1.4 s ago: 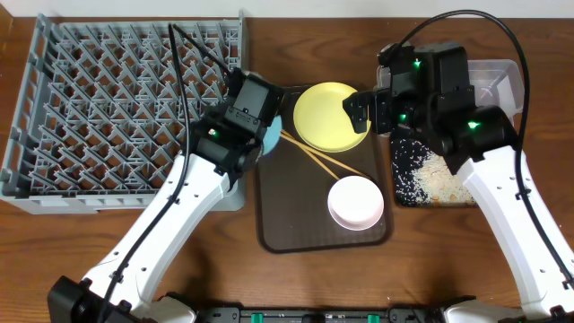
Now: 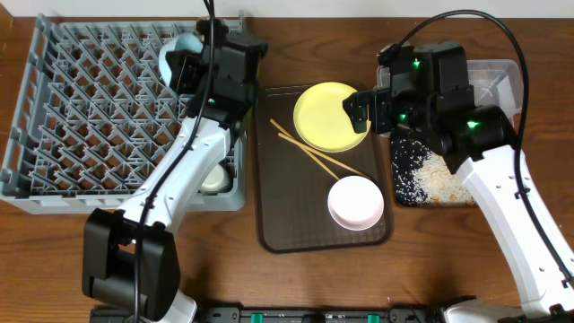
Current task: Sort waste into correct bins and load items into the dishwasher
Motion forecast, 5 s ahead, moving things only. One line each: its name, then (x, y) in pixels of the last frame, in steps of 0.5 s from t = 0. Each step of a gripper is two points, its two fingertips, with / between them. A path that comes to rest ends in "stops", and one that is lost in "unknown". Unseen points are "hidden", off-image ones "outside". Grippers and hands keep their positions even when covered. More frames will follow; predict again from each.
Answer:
light blue bowl: (181, 60) (183, 50) (185, 41) (185, 38) (185, 40) (185, 43) (189, 45) (200, 51) (211, 57) (217, 65) (217, 72)
robot's left gripper: (171, 53)/(172, 53) (178, 39)/(179, 39) (175, 30)/(176, 30) (177, 34)/(178, 35) (173, 25)/(174, 26) (173, 29)/(174, 30) (183, 31)/(184, 32) (197, 43)/(198, 44) (196, 52)/(207, 59) (208, 52)/(228, 60) (225, 66)/(252, 75)

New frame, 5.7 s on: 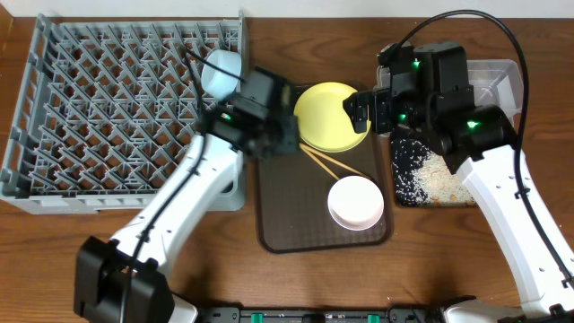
pale pink bowl: (355, 203) (355, 203) (355, 203) (356, 191) (351, 179) (327, 165) (268, 134) (195, 97) (181, 96) (178, 103) (181, 107)
robot's left gripper: (281, 134)/(301, 134) (312, 178)/(334, 175) (323, 194)/(345, 189) (330, 198)/(344, 194) (331, 191)/(332, 191) (319, 171)/(321, 171) (235, 126)/(237, 127) (176, 86)/(177, 86) (167, 87)/(168, 88) (166, 93)/(167, 93) (169, 98)/(170, 98)

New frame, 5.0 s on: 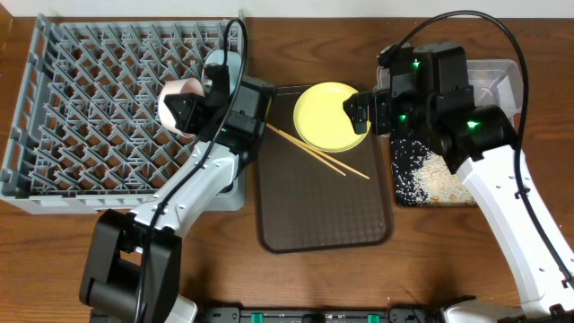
pale pink bowl: (181, 107) (191, 109) (190, 111) (196, 111) (190, 112) (180, 113) (182, 114) (195, 124) (209, 135) stops
robot's left gripper: (169, 98)/(170, 98) (177, 102)/(178, 103) (172, 103)/(173, 103) (184, 104)/(185, 105) (178, 105)/(179, 105) (173, 106)/(174, 106) (173, 109)/(174, 109) (191, 118)/(193, 119) (202, 118)/(220, 126) (232, 116)/(261, 123) (258, 97)/(281, 97)

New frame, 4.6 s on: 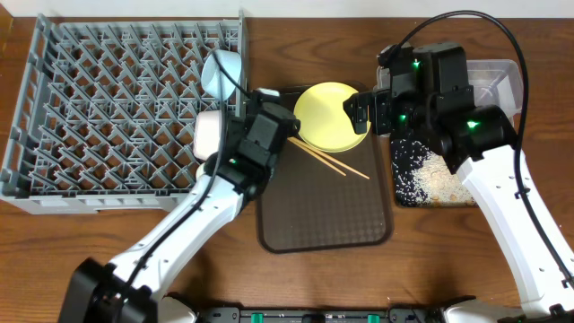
yellow plate: (332, 117) (332, 117) (332, 117) (332, 117) (334, 116) (336, 115) (339, 114) (337, 110) (322, 100) (275, 86) (229, 72)
robot's left gripper: (244, 119)/(268, 124) (263, 95)/(286, 94) (277, 110)/(308, 106) (280, 124)/(309, 116) (285, 123)/(311, 115) (303, 123)/(315, 117) (307, 122)/(309, 121) (302, 118)/(303, 118) (291, 91)/(292, 91) (260, 70)/(262, 71) (198, 52)/(200, 52)

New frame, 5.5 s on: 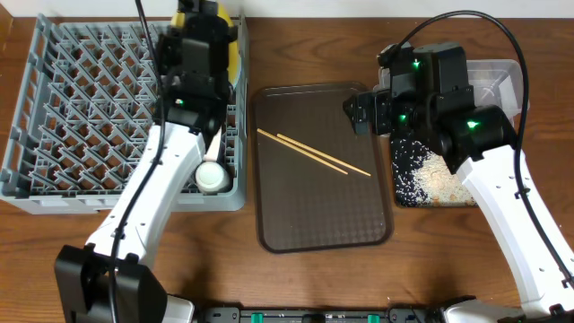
yellow plate: (203, 45) (154, 43) (158, 51) (166, 59) (169, 62) hidden (170, 65) stops
robot's left gripper: (169, 26)/(171, 26) (124, 20)/(126, 20) (130, 28)/(132, 29) (142, 34)/(143, 35) (131, 32)/(161, 38) (143, 13)/(194, 17) (234, 82)/(280, 83) (301, 129)/(338, 129) (294, 141)/(330, 127) (301, 141)/(333, 124) (301, 143)/(332, 125)

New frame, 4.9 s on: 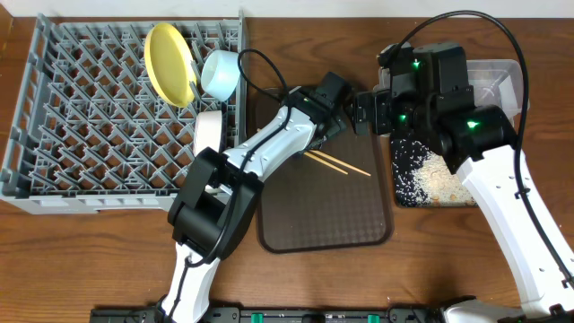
wooden chopstick: (324, 155) (324, 155) (324, 154) (326, 153) (327, 153) (323, 155) (322, 160) (321, 162) (305, 150) (280, 130) (200, 132)
robot's left gripper: (301, 143)/(332, 125) (301, 143)/(332, 126) (302, 145)/(332, 126) (311, 145)/(326, 135) (317, 141)/(322, 139) (319, 140)/(320, 140) (314, 155)/(323, 152) (317, 156)/(318, 155) (317, 149)/(318, 148) (276, 107)/(278, 106) (187, 98)/(190, 98)

